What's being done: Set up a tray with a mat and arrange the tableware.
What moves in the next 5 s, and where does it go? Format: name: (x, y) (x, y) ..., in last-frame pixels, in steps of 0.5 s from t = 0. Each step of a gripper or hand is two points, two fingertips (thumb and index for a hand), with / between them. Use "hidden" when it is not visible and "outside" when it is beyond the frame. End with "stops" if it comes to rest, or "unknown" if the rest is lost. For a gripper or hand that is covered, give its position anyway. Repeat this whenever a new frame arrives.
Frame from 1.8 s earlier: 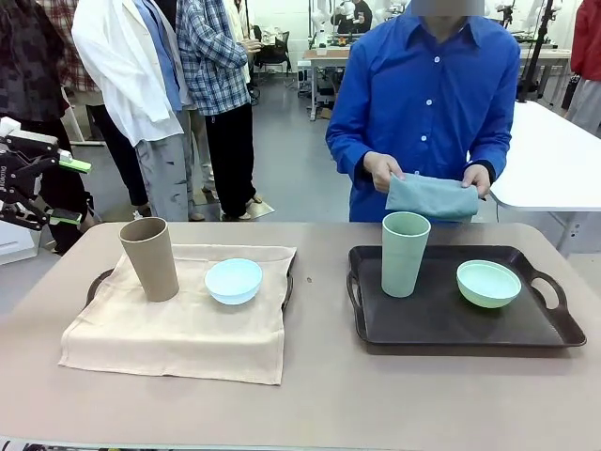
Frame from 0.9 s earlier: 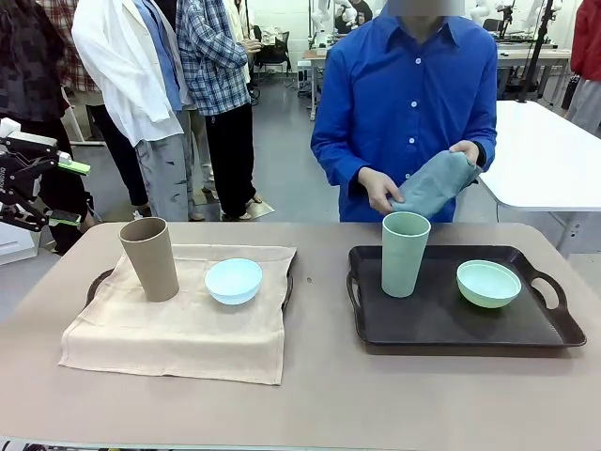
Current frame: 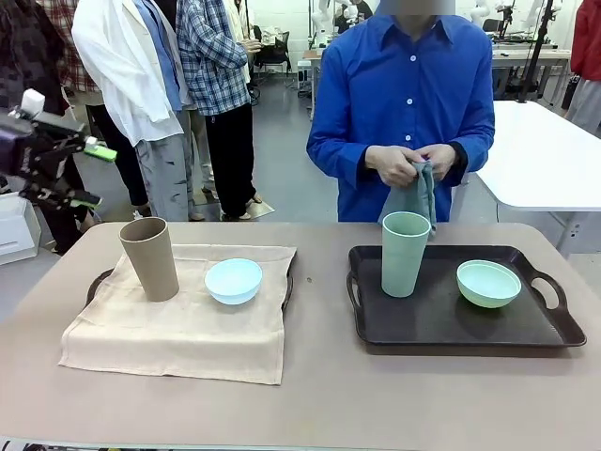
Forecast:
teal cloth mat: (412, 199) (409, 191) (416, 188) (413, 191) (415, 191) (420, 181) (416, 164) (405, 157) (394, 150) (399, 157) (411, 165)
hand on the left: (424, 160)/(417, 174) (422, 147)/(422, 158) (409, 146)/(412, 157) (410, 146)/(410, 158) (391, 148)/(389, 158) (358, 142)/(359, 153) (353, 123)/(355, 132) (377, 93)/(380, 103) (401, 62)/(405, 73) (421, 77)/(425, 88) (426, 99)/(431, 108)
hand on the right: (415, 154)/(425, 164) (436, 155)/(435, 167) (432, 148)/(436, 159) (425, 149)/(433, 156) (448, 149)/(454, 155) (489, 142)/(491, 152) (495, 143)/(496, 154) (466, 171)/(465, 181) (437, 198)/(433, 208) (426, 151)/(422, 162) (429, 116)/(426, 126)
robot's left gripper: (120, 157)/(105, 197) (200, 155)/(175, 173) (248, 170)/(225, 162) (246, 171)/(223, 164) (271, 170)/(255, 156) (310, 197)/(316, 176) (334, 208)/(341, 187) (334, 211)/(342, 190) (342, 238)/(348, 216) (363, 256)/(364, 234) (372, 258)/(372, 235)
robot's right gripper: outside outside/(598, 208) (593, 269)/(538, 242) (586, 271)/(532, 243) (591, 262)/(535, 244) (586, 254)/(532, 249) (579, 257)/(527, 252) (577, 261)/(525, 256) (556, 273)/(508, 270) (546, 276)/(499, 272) (541, 279)/(495, 275)

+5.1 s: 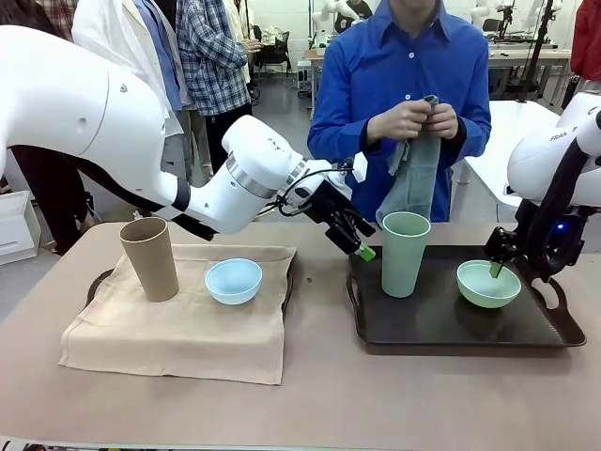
green cup: (404, 254) (404, 254) (405, 254) (408, 253) (410, 253) (410, 252) (408, 251) (407, 233) (410, 198) (406, 184) (410, 182)
green bowl: (488, 284) (488, 284) (488, 284) (488, 284) (488, 284) (486, 283) (479, 279) (485, 267) (504, 237) (537, 212) (538, 210)
teal cloth mat: (414, 167) (429, 165) (417, 160) (414, 154) (413, 154) (416, 168) (420, 171) (420, 173) (423, 173) (427, 165) (424, 140)
hand on the left: (426, 103)/(431, 112) (411, 126)/(416, 133) (413, 96)/(413, 102) (422, 93)/(425, 92) (416, 101)/(426, 93) (423, 105)/(427, 111) (427, 128)/(425, 136) (427, 130)/(429, 140) (421, 138)/(424, 148) (369, 139)/(371, 148) (355, 88)/(354, 97)
hand on the right: (430, 110)/(427, 119) (456, 104)/(450, 114) (449, 127)/(441, 134) (437, 105)/(428, 119) (431, 114)/(421, 125) (435, 119)/(436, 129) (435, 125)/(435, 134) (436, 130)/(436, 139) (448, 132)/(447, 141) (508, 108)/(508, 121) (520, 78)/(513, 85)
robot's left gripper: (373, 258)/(373, 234) (386, 263)/(386, 239) (395, 267)/(397, 242) (405, 269)/(407, 244) (412, 267)/(413, 256) (410, 268)/(411, 252) (409, 264)/(410, 254) (401, 259)/(402, 239) (413, 205)/(412, 185) (407, 202)/(405, 180) (411, 200)/(409, 178)
robot's right gripper: (541, 279)/(495, 275) (539, 279)/(493, 274) (538, 281)/(493, 276) (534, 283)/(490, 279) (510, 286)/(499, 285) (503, 286)/(503, 286) (503, 283)/(501, 283) (503, 279)/(501, 279) (537, 234)/(534, 234) (563, 218)/(561, 217) (564, 215)/(561, 215)

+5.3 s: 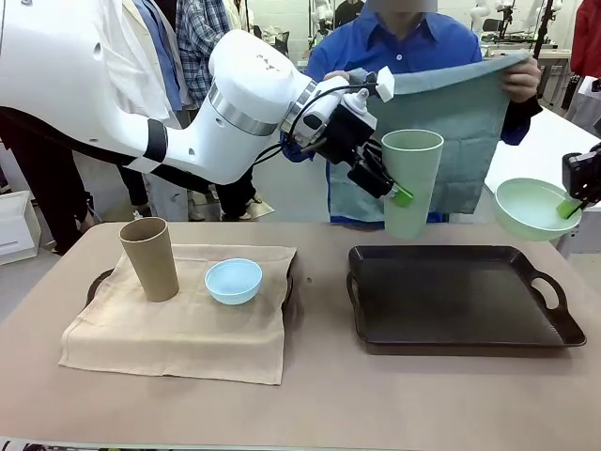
green cup: (410, 181) (410, 182) (410, 182) (410, 182) (410, 182) (410, 182) (410, 182) (410, 182) (410, 198) (410, 218) (410, 238)
green bowl: (538, 210) (538, 210) (538, 209) (538, 209) (538, 209) (537, 209) (537, 209) (537, 209) (530, 221) (520, 237) (511, 253)
teal cloth mat: (423, 138) (425, 120) (427, 226) (459, 264) (466, 311) (467, 322) stops
hand on the left: (348, 76)/(347, 86) (347, 61)/(347, 70) (358, 210)/(363, 226) (370, 265)/(374, 278) (370, 331)/(362, 351) (354, 277)/(347, 291) (351, 241)/(343, 247) (346, 238)/(342, 246) (342, 234)/(338, 244) (339, 229)/(334, 239) (335, 224)/(330, 235)
hand on the right: (516, 62)/(507, 70) (516, 42)/(507, 50) (505, 213)/(508, 226) (566, 263)/(581, 271) (584, 324)/(597, 348) (534, 272)/(546, 287) (510, 241)/(521, 246) (502, 235)/(509, 242) (487, 232)/(492, 241) (469, 229)/(473, 239) (452, 225)/(454, 237)
robot's left gripper: (410, 200)/(409, 178) (410, 200)/(409, 178) (410, 200)/(409, 178) (410, 200)/(409, 178) (410, 200)/(409, 178) (410, 200)/(409, 178) (410, 200)/(409, 178) (410, 200)/(409, 178) (410, 200)/(409, 178) (409, 226)/(409, 204) (407, 255)/(411, 234)
robot's right gripper: (564, 215)/(561, 215) (564, 215)/(561, 215) (564, 215)/(561, 215) (564, 215)/(561, 215) (564, 215)/(561, 215) (564, 215)/(561, 215) (564, 215)/(561, 215) (564, 215)/(561, 215) (564, 215)/(561, 215) (557, 229)/(555, 229) (535, 256)/(532, 256)

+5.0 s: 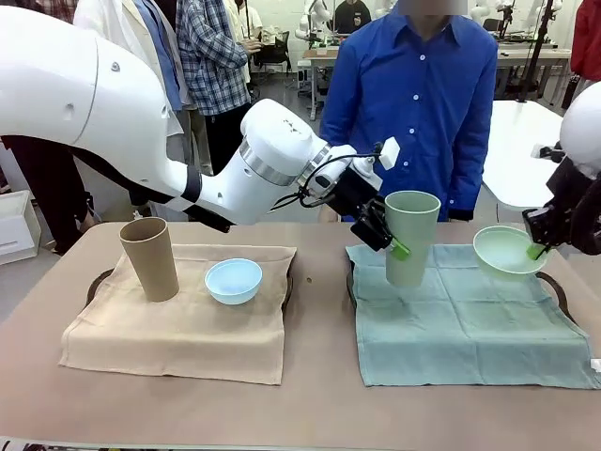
green cup: (410, 238) (408, 231) (407, 234) (407, 248) stops
green bowl: (511, 253) (507, 258) (502, 264) (486, 272) (480, 276) stops
hand on the left: (335, 224)/(330, 235) (328, 223)/(322, 235) (317, 224)/(311, 235) stops
hand on the right: (452, 225)/(454, 237) (442, 225)/(445, 236) (433, 224)/(436, 235) (429, 223)/(432, 234) stops
robot's left gripper: (407, 255)/(411, 234) (405, 249)/(410, 224) (404, 252)/(409, 228) (402, 268)/(408, 243) (405, 271)/(411, 244) (404, 269)/(409, 242) (382, 271)/(385, 248) (345, 252)/(337, 232) (291, 225)/(263, 207) (262, 221)/(231, 205) (262, 226)/(232, 211)
robot's right gripper: (535, 256)/(532, 256) (531, 261)/(529, 261) (527, 265)/(525, 265) (505, 274)/(504, 273) (509, 278)/(490, 278) (515, 267)/(493, 267) (555, 251)/(513, 249) (586, 240)/(540, 239) outside/(569, 239) outside/(590, 237) outside/(591, 239)

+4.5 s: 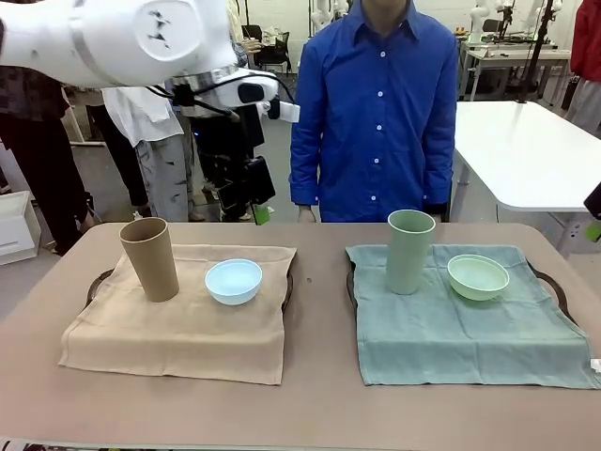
hand on the left: (315, 224)/(309, 235) (315, 224)/(310, 235) (316, 224)/(310, 235) (313, 224)/(307, 235) (305, 225)/(299, 236) (297, 225)/(291, 237) stops
robot's left gripper: (262, 221)/(231, 205) (262, 226)/(232, 211) (265, 223)/(235, 208) (265, 222)/(235, 207) (265, 222)/(235, 207) (265, 222)/(235, 207) (259, 212)/(226, 204) (159, 193)/(131, 209) (160, 195)/(132, 211) (105, 171)/(96, 212) (88, 174)/(94, 220)
robot's right gripper: outside/(590, 237) outside/(591, 239) outside/(591, 238) outside/(591, 238) outside/(591, 238) outside/(591, 238) outside outside outside outside outside

